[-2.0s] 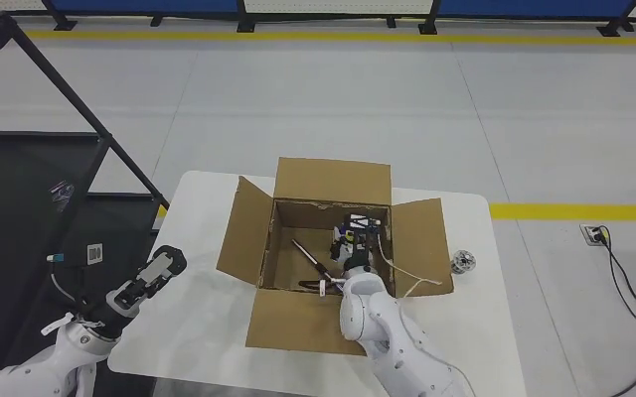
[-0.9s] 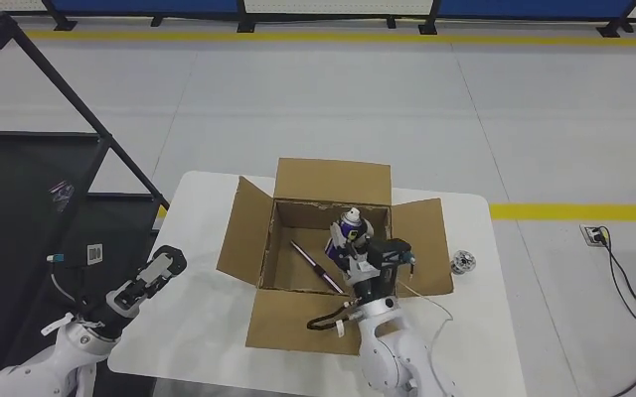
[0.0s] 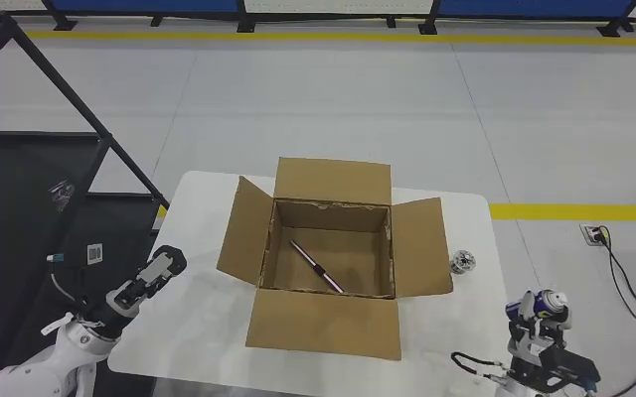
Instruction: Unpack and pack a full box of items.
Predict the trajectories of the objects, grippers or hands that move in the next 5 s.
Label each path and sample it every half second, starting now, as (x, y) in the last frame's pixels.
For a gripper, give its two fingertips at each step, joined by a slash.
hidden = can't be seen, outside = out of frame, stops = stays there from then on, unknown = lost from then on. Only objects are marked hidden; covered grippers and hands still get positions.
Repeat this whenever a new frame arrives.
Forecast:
blue spray can: (535, 305) (530, 305) (501, 303) (483, 294) (483, 295) (481, 304) (475, 297) (477, 294) (474, 291) (470, 290) (469, 296)
robot's right gripper: (533, 292)/(559, 301) (526, 292)/(551, 302) (496, 289)/(520, 299) (480, 278)/(502, 286) (480, 280)/(502, 289) (476, 287)/(499, 296) (466, 285)/(489, 292) (474, 278)/(497, 285) (465, 273)/(487, 279) (461, 275)/(489, 283) (459, 277)/(493, 288)

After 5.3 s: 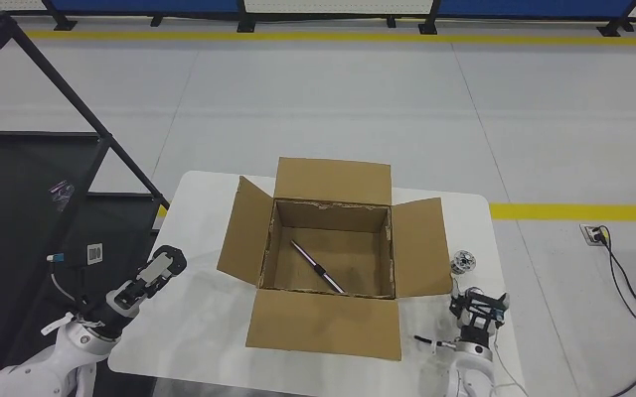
metal rod: (318, 267) (318, 267) (318, 267) (318, 267) (318, 267) (318, 267) (318, 267) (318, 267) (318, 267) (318, 265) (318, 250)
robot's left gripper: (178, 251)/(166, 257) (178, 251)/(166, 257) (178, 251)/(166, 257) (175, 259)/(164, 267) (167, 270)/(151, 279) (167, 270)/(151, 279) (160, 269)/(143, 278) stops
robot's right gripper: (450, 279)/(509, 297) (469, 276)/(537, 295) (468, 279)/(535, 298) (388, 256)/(458, 229) (305, 245)/(352, 203) (304, 246)/(350, 204) (285, 267)/(321, 230) (299, 279)/(327, 253) (312, 276)/(327, 263) (321, 271)/(322, 270) (307, 253)/(308, 253)

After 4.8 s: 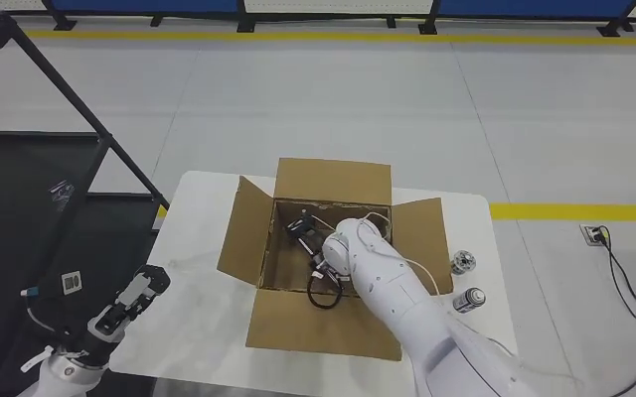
metal rod: (318, 261) (319, 234) (320, 207) (407, 204) (497, 243) (510, 268) (495, 272) (480, 276) (474, 278) stops
robot's left gripper: (160, 269)/(143, 278) (160, 269)/(143, 278) (160, 269)/(143, 278) (160, 269)/(143, 278) (160, 269)/(143, 278) (160, 269)/(143, 278) (160, 269)/(143, 278) (160, 269)/(143, 278) (160, 269)/(143, 278) (173, 302)/(173, 325) (190, 319)/(202, 348)
robot's right gripper: (315, 261)/(316, 260) (301, 246)/(302, 245) (307, 237)/(308, 236) (402, 199)/(404, 199) (497, 251)/(499, 251) (501, 275)/(502, 276) (486, 281)/(487, 281) (480, 276)/(492, 282) (493, 224)/(523, 233) (411, 236)/(442, 223) (387, 248)/(420, 230)

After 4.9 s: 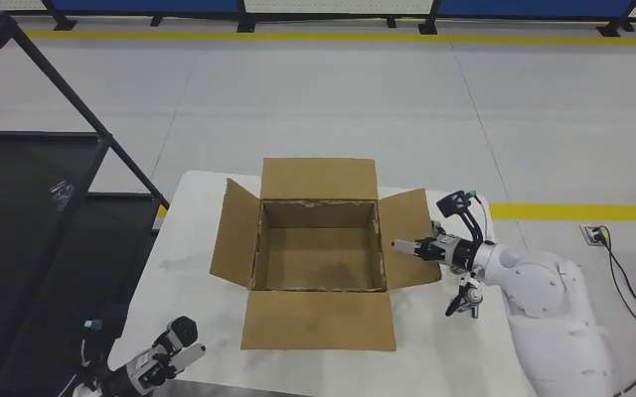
metal rod: (474, 278) (475, 278) (475, 278) (476, 278) (476, 278) (476, 278) (476, 278) (476, 278) (477, 277) (483, 255) (469, 202)
cardboard box: (320, 251) (314, 253) (308, 255) stops
robot's left gripper: (191, 322)/(201, 350) (181, 307)/(194, 335) (177, 297)/(189, 326) (172, 293)/(182, 320) (170, 296)/(180, 323) (169, 297)/(178, 324) (167, 297)/(176, 324) (163, 298)/(171, 324) (162, 297)/(172, 323) stops
robot's right gripper: (392, 244)/(424, 228) (374, 262)/(411, 240) (420, 251)/(472, 247) (430, 254)/(485, 256) (464, 256)/(517, 270) (464, 276)/(520, 283) (471, 279)/(497, 283) (466, 276)/(490, 280) (469, 277)/(486, 281) (482, 262)/(483, 262) (477, 199)/(478, 199)

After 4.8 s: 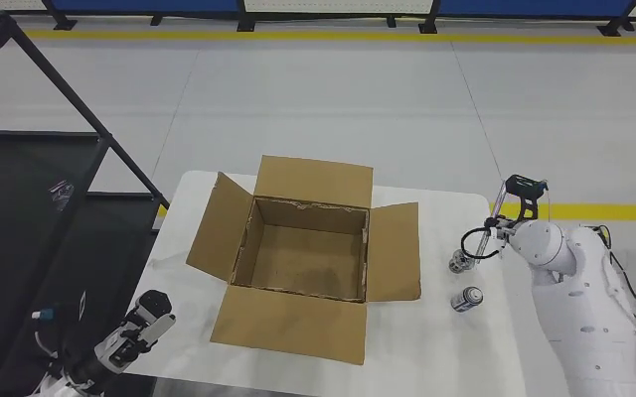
metal rod: (491, 222) (435, 173) (335, 214) (313, 249) (311, 260) (309, 265) stops
robot's left gripper: (161, 294)/(171, 319) (150, 297)/(158, 322) (134, 305)/(138, 330) (126, 311)/(129, 337) (121, 313)/(122, 339) (121, 313)/(122, 339) (133, 308)/(138, 334) (135, 305)/(141, 330) (146, 300)/(154, 323) (155, 293)/(166, 315) (149, 295)/(160, 316)
robot's right gripper: (489, 223)/(490, 223) (429, 177)/(430, 177) (324, 215)/(325, 214) (307, 252)/(308, 251) (308, 265)/(309, 263) (298, 261)/(315, 249) (281, 271)/(314, 243) (346, 238)/(403, 215) (449, 247)/(502, 255) (455, 290)/(505, 294) (450, 292)/(493, 295)

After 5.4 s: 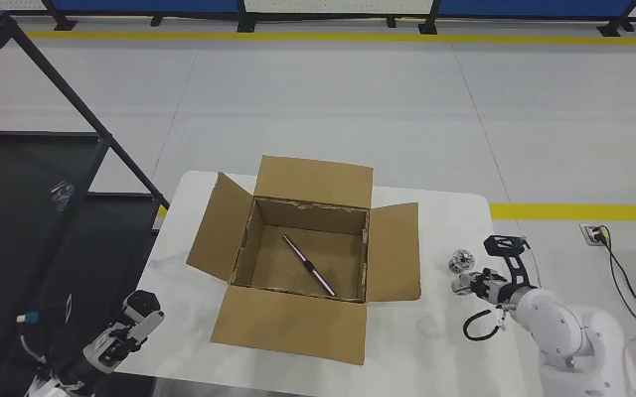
blue spray can: (468, 284) (410, 213) (376, 225) (341, 236) (320, 243) stops
round metal gear: (462, 262) hidden hidden hidden (462, 262) (461, 262) (460, 262) (440, 250) (406, 230) (372, 209) (363, 231)
robot's left gripper: (149, 294)/(160, 316) (141, 298)/(150, 320) (123, 306)/(130, 328) (125, 305)/(131, 327) (125, 306)/(131, 328) (131, 306)/(137, 328) (147, 301)/(155, 324) (153, 300)/(163, 321) (154, 299)/(163, 320) (139, 304)/(145, 325) (137, 303)/(143, 324)
robot's right gripper: (464, 276)/(477, 277) (405, 210)/(420, 206) (310, 240)/(323, 233) (311, 243)/(325, 236) (301, 243)/(333, 226) (339, 227)/(392, 208) (440, 231)/(494, 245) (445, 254)/(487, 266) (446, 211)/(466, 216) (359, 208)/(382, 202) (331, 245)/(352, 232)

